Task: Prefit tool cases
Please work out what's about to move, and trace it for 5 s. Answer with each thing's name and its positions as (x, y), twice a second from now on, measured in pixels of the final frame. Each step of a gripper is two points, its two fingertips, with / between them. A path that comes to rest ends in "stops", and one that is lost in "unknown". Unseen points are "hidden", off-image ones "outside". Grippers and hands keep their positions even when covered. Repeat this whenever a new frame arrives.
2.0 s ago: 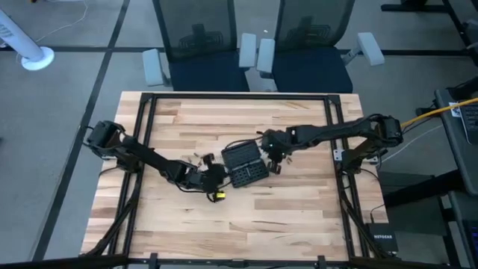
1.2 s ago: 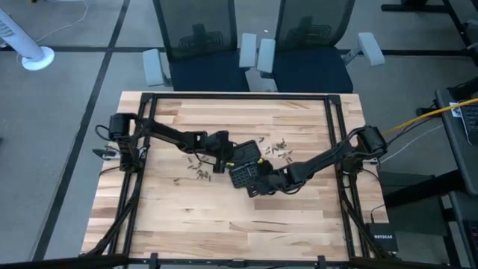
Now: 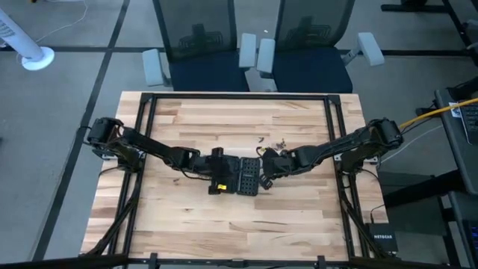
robot's left gripper: (231, 175)/(231, 175) (237, 174)/(237, 174) (237, 176)/(237, 176) (237, 177)/(237, 177) (238, 177)/(238, 177) (240, 169)/(240, 169) (230, 181)/(230, 181) (219, 197)/(219, 197) (222, 180)/(222, 180) (230, 153)/(230, 153) (220, 152)/(220, 152)
robot's right gripper: (265, 172)/(265, 172) (254, 174)/(254, 174) (258, 176)/(258, 176) (257, 178)/(257, 178) (244, 178)/(244, 178) (253, 168)/(253, 168) (249, 164)/(249, 164) (246, 164)/(246, 164) (248, 172)/(248, 172) (254, 183)/(254, 183) (249, 169)/(249, 169)

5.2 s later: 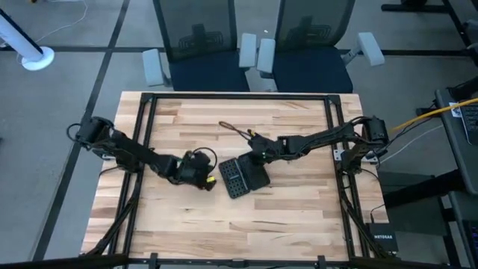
black plastic tool case: (244, 175) (244, 175) (250, 172) (252, 170) (252, 170) (251, 171) (242, 176) (239, 181) (244, 183) (248, 186) (249, 188)
metal T-handle driver: (240, 176) (240, 176) hidden (250, 170) (250, 170) (249, 170) hidden hidden hidden (244, 184) (245, 187)
robot's left gripper: (214, 166)/(214, 166) (223, 178)/(223, 178) (234, 167)/(234, 167) (230, 165)/(230, 165) (235, 162)/(235, 162) (238, 166)/(238, 166) (239, 166)/(239, 166) (240, 157)/(240, 157) (218, 161)/(218, 161) (229, 179)/(229, 179) (236, 183)/(236, 183)
robot's right gripper: (243, 162)/(243, 162) (248, 163)/(248, 163) (252, 172)/(252, 172) (253, 169)/(253, 169) (254, 168)/(254, 168) (252, 166)/(252, 166) (237, 170)/(237, 170) (243, 161)/(243, 161) (249, 180)/(249, 180) (251, 187)/(251, 187) (252, 190)/(252, 190)

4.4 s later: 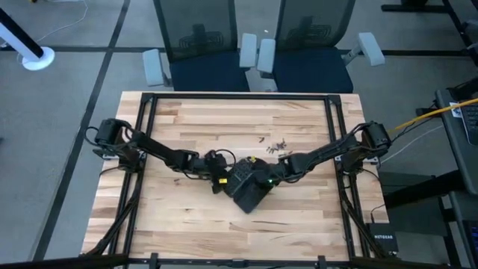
black plastic tool case: (248, 185) (249, 188) (249, 190) (250, 191) (250, 191) (249, 192) (249, 194) (249, 197) (249, 198) (249, 198) (252, 193)
metal T-handle driver: (244, 183) (245, 187) (245, 190) (245, 192) (245, 192) (245, 192) (245, 194) (246, 196) (246, 197) (246, 197) (249, 194)
robot's left gripper: (227, 176)/(227, 176) (235, 184)/(235, 184) (224, 181)/(224, 181) (225, 182)/(225, 182) (228, 182)/(228, 182) stops
robot's right gripper: (251, 187)/(251, 187) (252, 188)/(252, 188) (246, 184)/(244, 180) (252, 192)/(247, 184) (251, 191)/(247, 185) (246, 187)/(246, 186) (240, 177)/(239, 177) (255, 164)/(255, 164) (262, 205)/(262, 205) (263, 203)/(263, 203) (261, 178)/(261, 178)

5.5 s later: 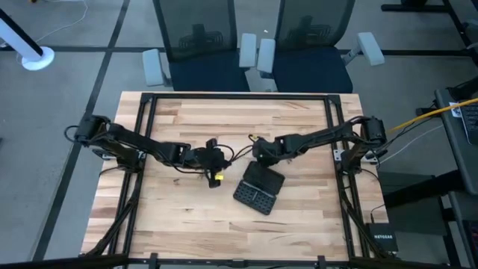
robot's left gripper: (232, 165)/(232, 165) (235, 170)/(235, 170) (244, 193)/(244, 193) (239, 200)/(239, 200) (235, 178)/(235, 178) (241, 176)/(241, 176) (247, 194)/(247, 194) (243, 178)/(243, 178) (242, 178)/(242, 178) (246, 182)/(246, 182) (247, 182)/(247, 182)
robot's right gripper: (258, 162)/(258, 162) (266, 176)/(266, 176) (270, 194)/(270, 194) (272, 195)/(272, 195) (274, 192)/(274, 192) (275, 186)/(275, 186) (275, 180)/(275, 180) (267, 179)/(267, 179) (259, 180)/(259, 180) stops

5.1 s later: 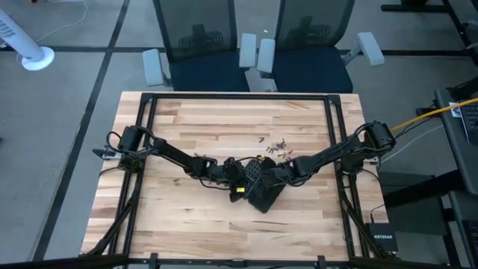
black plastic tool case: (258, 185) (251, 178) (242, 170) (241, 170) (242, 169) (242, 169) (243, 168) (245, 168) (248, 168) (249, 170) (250, 173)
metal T-handle driver: (255, 183) hidden hidden hidden (240, 172) (241, 171) (242, 171) hidden hidden hidden hidden
robot's left gripper: (247, 182)/(247, 182) (247, 180)/(247, 180) (248, 180)/(248, 180) (248, 176)/(248, 176) (229, 174)/(229, 174) (229, 177)/(229, 177) (231, 178)/(231, 178) (231, 174)/(231, 174) (231, 171)/(231, 171) (232, 170)/(232, 170) (233, 160)/(233, 160)
robot's right gripper: (258, 183)/(258, 183) (257, 180)/(257, 180) (240, 160)/(240, 160) (248, 161)/(248, 161) (242, 170)/(242, 169) (238, 173)/(241, 164) (239, 174)/(242, 168) (243, 175)/(243, 174) (238, 169)/(239, 168) (246, 157)/(246, 156) (257, 124)/(257, 124)

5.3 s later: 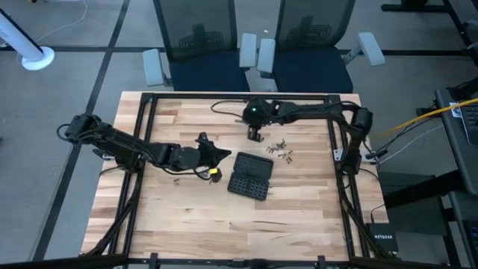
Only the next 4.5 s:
metal T-handle driver: (243, 123) (237, 129) stops
robot's left gripper: (231, 152)/(231, 152) (229, 152)/(229, 152) (228, 152)/(228, 152) (223, 158)/(223, 158) (221, 164)/(221, 164) (218, 175)/(218, 175) (209, 164)/(209, 164) (197, 158)/(197, 158) (197, 155)/(197, 155) (196, 143)/(196, 143)
robot's right gripper: (247, 124)/(247, 123) (233, 129)/(233, 129) (234, 131)/(235, 125) (268, 151)/(268, 151) (278, 174)/(278, 174) (269, 170)/(269, 170) (274, 171)/(274, 171) (272, 166)/(272, 166) (256, 153)/(256, 153) (280, 138)/(280, 138)

